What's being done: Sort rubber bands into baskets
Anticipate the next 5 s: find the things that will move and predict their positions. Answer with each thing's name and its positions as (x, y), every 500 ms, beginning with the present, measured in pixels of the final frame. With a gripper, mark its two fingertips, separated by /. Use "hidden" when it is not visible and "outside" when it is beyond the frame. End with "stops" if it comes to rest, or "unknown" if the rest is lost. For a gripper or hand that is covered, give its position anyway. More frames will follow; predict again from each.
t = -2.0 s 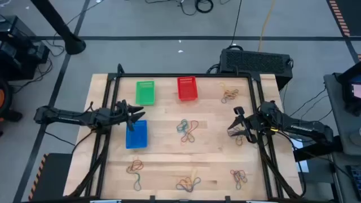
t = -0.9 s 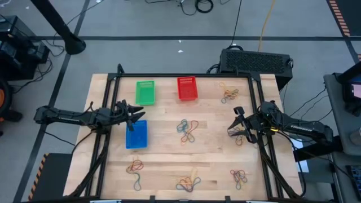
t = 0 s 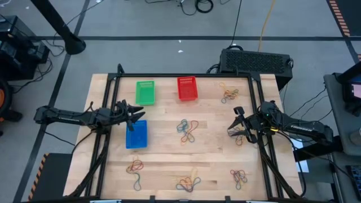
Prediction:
robot's left gripper: (144, 108)/(146, 113) (144, 108)/(146, 113) (144, 108)/(145, 112) (146, 113)/(146, 117) (152, 123)/(152, 127) (160, 142)/(160, 147) (156, 158)/(156, 164) (143, 166)/(144, 171) (135, 168)/(135, 173) (131, 163)/(131, 168) (130, 162)/(131, 167)
robot's right gripper: (231, 135)/(228, 129) (230, 133)/(227, 127) (229, 126)/(227, 120) (227, 122)/(225, 116) (222, 126)/(219, 120) (207, 148)/(204, 142) (192, 165)/(188, 159) (183, 161)/(180, 155) (184, 161)/(181, 155) stops

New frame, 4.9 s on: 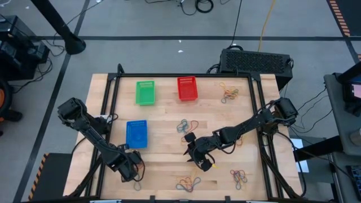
yellow rubber band: hidden hidden (134, 165) (136, 164) (140, 163) (137, 163) (136, 164) (137, 163) (144, 159) (151, 159) (157, 156)
gray-green rubber band: (136, 181) (136, 181) (136, 181) (138, 176) (144, 166) (141, 170) (138, 171) (137, 168) (145, 159) (151, 162) (159, 158)
robot's left gripper: (130, 162)/(130, 167) (130, 164)/(131, 166) (130, 166)/(130, 166) (139, 160)/(139, 160) (143, 160)/(143, 160) (127, 170)/(127, 170) (129, 170)/(129, 170) (137, 160)/(137, 160) (141, 154)/(141, 154) (151, 155)/(151, 155) (156, 151)/(156, 151)
robot's right gripper: (187, 160)/(184, 155) (187, 160)/(184, 155) (188, 159)/(185, 153) (197, 149)/(195, 143) (196, 149)/(195, 143) (196, 149)/(195, 143) (196, 149)/(195, 143) (196, 149)/(195, 143) (181, 158)/(179, 151) (166, 162)/(164, 156) (165, 164)/(163, 158)

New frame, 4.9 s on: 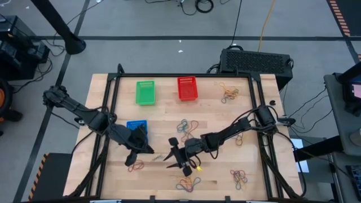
yellow rubber band: (156, 156) (160, 156) (161, 154) (161, 152) (158, 153) (156, 147) (156, 134) (156, 131) (156, 131) (156, 130) (168, 117)
gray-green rubber band: (158, 158) (164, 160) (165, 155) (169, 153) (174, 155) (167, 160) (148, 169) (138, 171) stops
robot's left gripper: (155, 152)/(155, 152) (158, 153)/(158, 153) (160, 150)/(160, 151) (158, 146)/(158, 146) (157, 148)/(157, 148) (158, 141)/(158, 141) (157, 127)/(157, 127) (155, 125)/(155, 125) (155, 125)/(155, 126) (156, 122)/(156, 122) (170, 110)/(170, 110)
robot's right gripper: (166, 166)/(163, 160) (164, 160)/(162, 154) (164, 158)/(163, 156) (169, 158)/(169, 158) (176, 155)/(176, 155) (167, 166)/(167, 166) (144, 171)/(144, 171) (143, 168)/(142, 167) (151, 171)/(148, 163) (184, 150)/(182, 144) (198, 134)/(198, 131)

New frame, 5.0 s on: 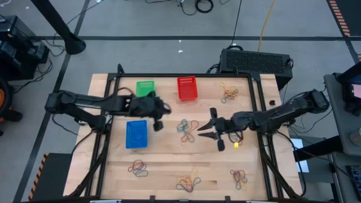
yellow rubber band: (168, 117) (160, 105) (153, 94) (147, 93) (146, 93) (146, 93) (146, 93) (146, 93) hidden (146, 93) (146, 93)
robot's left gripper: (170, 110)/(170, 110) (173, 82)/(173, 82) (155, 80)/(156, 80) (147, 82)/(147, 82) (145, 86)/(145, 86) (144, 87)/(145, 88) (140, 86)/(143, 89) (146, 88)/(148, 90) (164, 106)/(165, 109) (181, 136)/(181, 139) (185, 138)/(186, 141)
robot's right gripper: (198, 134)/(198, 131) (205, 129)/(204, 126) stops

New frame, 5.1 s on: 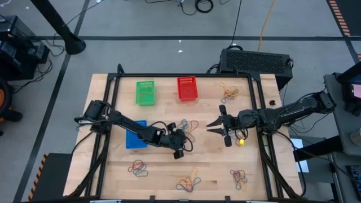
yellow rubber band: (184, 139) (184, 139) (184, 139) (184, 139) (184, 139) (184, 139) (184, 138) (181, 133) (165, 118) (153, 103) (146, 97)
robot's left gripper: (185, 138)/(186, 142) (184, 139)/(185, 143) (184, 137)/(185, 140) (183, 136)/(183, 139) (182, 136)/(183, 140) (182, 137)/(182, 138) (184, 132)/(184, 132) (180, 124)/(180, 125) (165, 108)/(165, 108) (152, 91)/(153, 92) (139, 82)/(139, 82)

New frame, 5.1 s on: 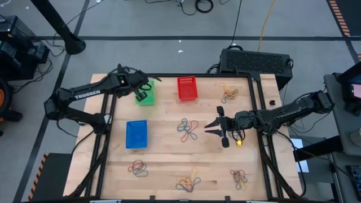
robot's left gripper: (138, 81)/(138, 81) (136, 80)/(136, 80) (139, 82)/(139, 82) (141, 85)/(142, 87) (144, 85)/(147, 88) (164, 98)/(166, 101) (178, 126)/(178, 130) (188, 158)/(187, 162) (193, 170)/(192, 174) (198, 168)/(197, 172) (197, 167)/(196, 170)
robot's right gripper: (205, 131)/(204, 128) (205, 131)/(204, 128) (202, 121)/(203, 118) (200, 119)/(201, 116) (200, 119)/(201, 116) (200, 119)/(201, 116) (198, 124)/(199, 121) (201, 141)/(200, 138) (206, 160)/(205, 157) (205, 166)/(203, 162) (213, 168)/(211, 164)

